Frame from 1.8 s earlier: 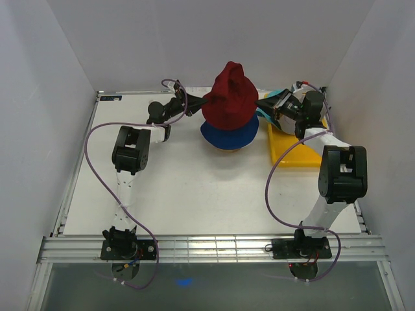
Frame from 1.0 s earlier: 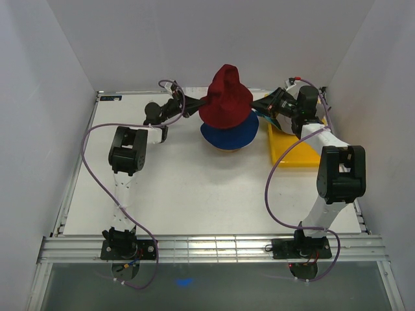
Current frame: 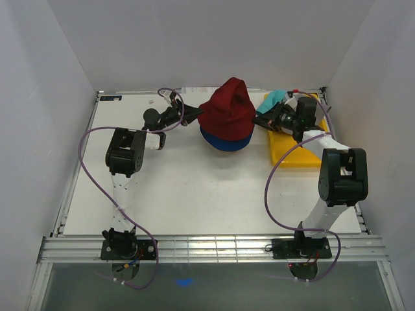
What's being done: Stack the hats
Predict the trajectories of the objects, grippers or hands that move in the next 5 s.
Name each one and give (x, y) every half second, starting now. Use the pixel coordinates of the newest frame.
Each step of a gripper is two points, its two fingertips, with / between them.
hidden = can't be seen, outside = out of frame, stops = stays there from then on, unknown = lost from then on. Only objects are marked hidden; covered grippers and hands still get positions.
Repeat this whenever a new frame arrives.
robot's left gripper: (203, 111)/(203, 111) (203, 114)/(203, 114) (202, 117)/(202, 117) (202, 121)/(202, 121) (200, 122)/(200, 118) (195, 115)/(196, 110) (197, 118)/(198, 112) (199, 111)/(200, 104) (200, 112)/(201, 106) (200, 124)/(200, 117) (199, 119)/(199, 112)
robot's right gripper: (253, 120)/(253, 120) (255, 129)/(255, 129) (256, 128)/(256, 128) (255, 129)/(255, 129) (257, 130)/(257, 130) (257, 133)/(257, 133) (257, 134)/(257, 134) (255, 127)/(255, 127) (254, 119)/(254, 119) stops

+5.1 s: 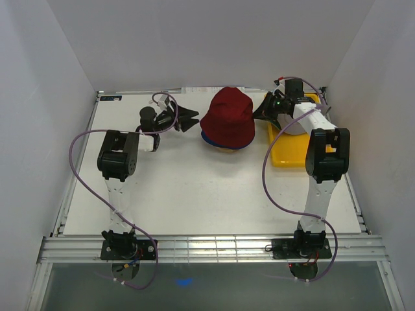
robot's left gripper: (199, 120)/(199, 113) (203, 122)/(203, 115) (204, 120)/(204, 116) (206, 117)/(206, 117) (206, 123)/(206, 123) (204, 125)/(204, 125) (204, 126)/(204, 126) (203, 126)/(203, 126) (204, 124)/(204, 124) (203, 122)/(203, 122) (195, 126)/(199, 121)
robot's right gripper: (252, 117)/(252, 117) (252, 117)/(252, 117) (252, 117)/(252, 117) (252, 117)/(252, 117) (252, 120)/(252, 120) (252, 121)/(252, 121) (252, 123)/(252, 123) (252, 123)/(252, 123) (252, 123)/(252, 123) (251, 126)/(251, 126) (253, 122)/(255, 123)

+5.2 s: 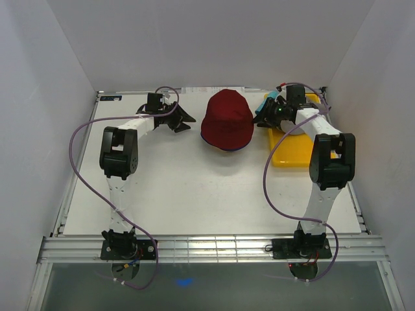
grey bucket hat: (299, 115) (299, 115) (299, 115) (299, 115) (299, 115) (298, 102) (299, 91) (296, 87) (289, 95) (287, 98) (286, 98)
robot's left gripper: (191, 127)/(196, 121) (189, 119)/(194, 112) (187, 111)/(191, 104) (186, 112)/(191, 106) (188, 111)/(193, 106) (196, 110)/(201, 104) (220, 101)/(223, 94) (257, 110)/(260, 100) (260, 105)/(260, 94) (261, 101)/(261, 90) (260, 106)/(260, 95)
robot's right gripper: (252, 122)/(257, 125) (262, 109)/(269, 114) (278, 108)/(285, 114) (283, 105)/(291, 111) (284, 108)/(287, 110) (291, 101)/(291, 101) (303, 74)/(303, 74) (305, 69)/(305, 69) (298, 80)/(298, 80) stops

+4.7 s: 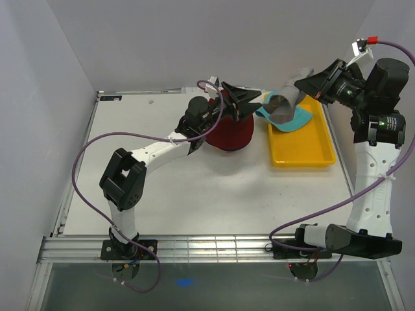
grey bucket hat: (287, 98) (286, 97) (283, 97) (277, 94) (266, 93) (248, 94) (235, 100) (231, 102) (229, 105) stops
robot's left gripper: (261, 103)/(261, 92) (262, 106)/(261, 95) (266, 94)/(265, 87) (265, 78)/(265, 78) (252, 80)/(252, 80) (232, 83)/(232, 83) (214, 88)/(214, 88) (209, 101)/(209, 101) (207, 105)/(207, 105) (207, 107)/(207, 107) (207, 110)/(207, 110)
robot's right gripper: (295, 82)/(295, 82) (295, 81)/(295, 81) (292, 83)/(292, 83) (287, 83)/(287, 83) (273, 85)/(273, 85) (249, 84)/(250, 85) (235, 91)/(237, 91) (235, 98)/(241, 98) (250, 110)/(257, 112) (254, 127)/(260, 135) (254, 117)/(256, 126)

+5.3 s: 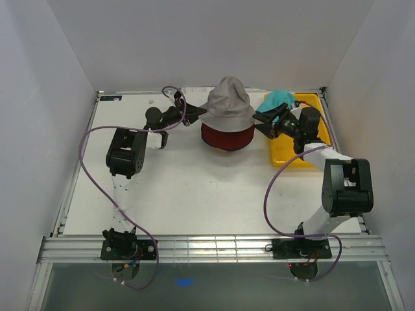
grey bucket hat: (228, 108) (228, 109) (227, 110) (226, 112) (226, 114) (225, 115) (225, 116) stops
robot's left gripper: (207, 111)/(207, 111) (207, 115)/(207, 115) (207, 116)/(207, 116) (206, 118)/(206, 118) (202, 123)/(202, 123) (201, 124)/(201, 124) (201, 121)/(201, 121) (198, 126)/(198, 124) (190, 126)/(193, 120) (191, 117)/(194, 110) (196, 124)/(199, 117)
robot's right gripper: (254, 115)/(255, 125) (253, 115)/(254, 124) (253, 112)/(254, 118) (253, 116)/(253, 116) (252, 118)/(252, 118) (253, 121)/(253, 121) (252, 122)/(252, 122) (253, 121)/(253, 121) (255, 114)/(255, 114) (248, 110)/(248, 110) (246, 113)/(246, 113)

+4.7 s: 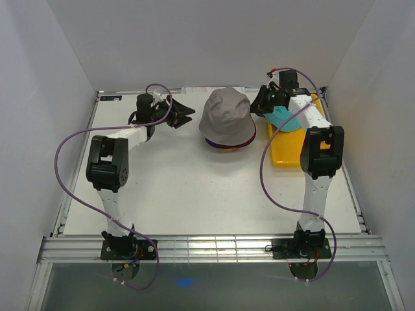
robot's left gripper: (192, 118)/(195, 111) (197, 131)/(200, 123) (196, 126)/(199, 118) (198, 128)/(201, 120) (201, 127)/(202, 119) (201, 123)/(201, 123) (201, 126)/(201, 126) (199, 127)/(199, 127) (198, 124)/(199, 123) (188, 125)/(191, 118) (193, 134)/(195, 126)
robot's right gripper: (247, 111)/(247, 111) (245, 116)/(245, 116) (245, 117)/(245, 117) (245, 117)/(245, 117) (246, 118)/(246, 118) (246, 119)/(246, 119) (247, 120)/(247, 120) (248, 122)/(248, 122) (249, 123)/(249, 123) (249, 128)/(249, 128) (241, 134)/(241, 134)

